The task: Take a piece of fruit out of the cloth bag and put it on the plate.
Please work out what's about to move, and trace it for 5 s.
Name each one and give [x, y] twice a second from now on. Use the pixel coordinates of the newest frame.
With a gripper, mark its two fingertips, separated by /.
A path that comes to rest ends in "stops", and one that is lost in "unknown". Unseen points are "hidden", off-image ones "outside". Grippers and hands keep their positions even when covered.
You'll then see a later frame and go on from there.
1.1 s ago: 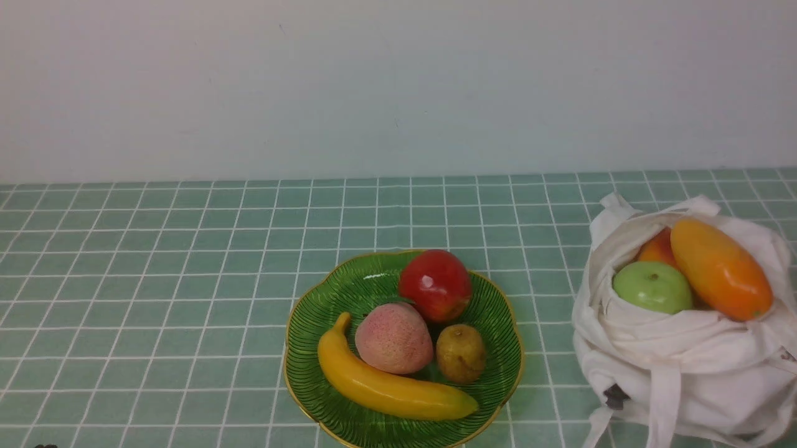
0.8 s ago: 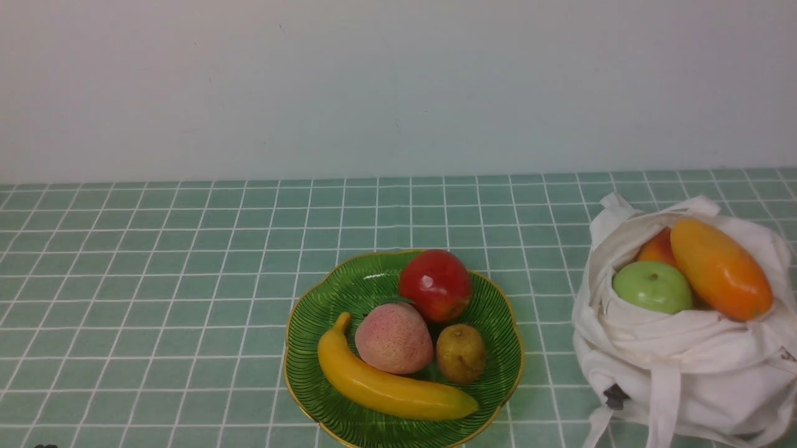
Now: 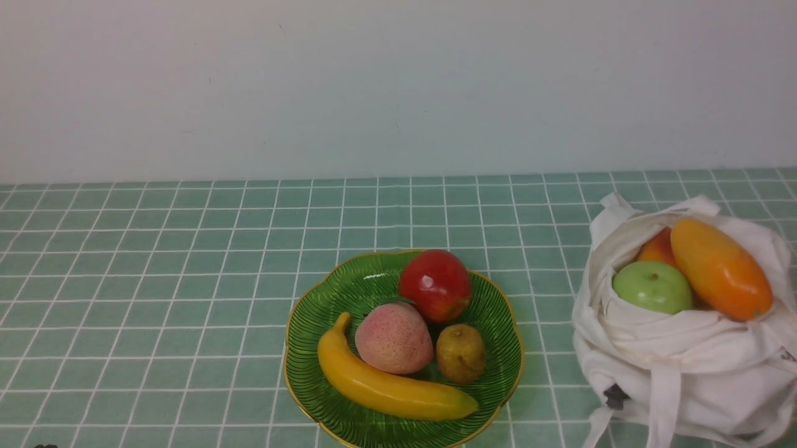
orange-yellow mango: [721, 269] [721, 269] [721, 269] [721, 269] [721, 269] [721, 269] [724, 250] [731, 214] [526, 234] [385, 353] [375, 376]
robot's right gripper: outside outside outside outside outside [714, 225]/[772, 224] [674, 270]/[731, 269] [690, 222]/[749, 224] [494, 239]/[544, 225] [352, 365]/[398, 335] [347, 394]/[394, 356]

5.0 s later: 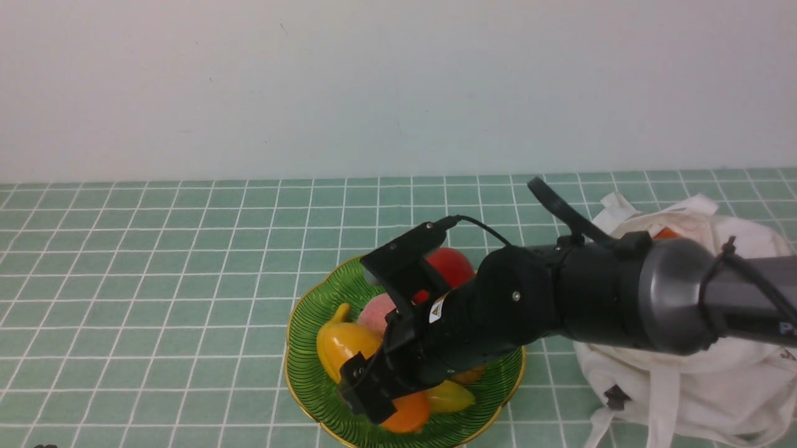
orange-yellow mango: [375, 377] [372, 393] [370, 408] stops
robot's right gripper: [346, 395]/[395, 356] [340, 371]/[393, 326] [419, 212]/[471, 181] outside outside outside outside outside outside stops

